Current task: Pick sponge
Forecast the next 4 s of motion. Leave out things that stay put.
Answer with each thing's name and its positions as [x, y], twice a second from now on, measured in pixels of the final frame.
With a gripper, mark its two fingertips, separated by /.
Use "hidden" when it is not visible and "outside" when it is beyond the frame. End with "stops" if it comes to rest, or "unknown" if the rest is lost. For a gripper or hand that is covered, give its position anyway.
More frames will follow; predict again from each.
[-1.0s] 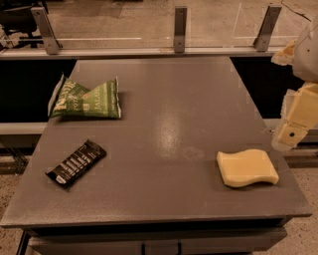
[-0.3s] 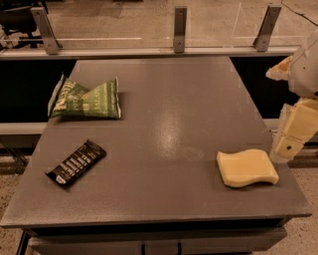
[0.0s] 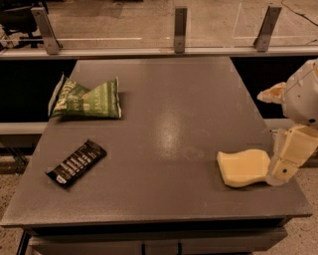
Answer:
yellow sponge: [247, 168] [247, 168] [247, 168] [247, 169] [246, 172] [246, 170] [246, 159] [247, 136] [247, 116]
robot gripper: [258, 97]/[273, 183] [242, 121]/[262, 206] [236, 137]/[255, 213] [234, 148]/[251, 213] [233, 151]/[248, 207] [233, 155]/[243, 188] [233, 145]/[242, 177] [235, 122]/[242, 151] [236, 102]/[241, 130]

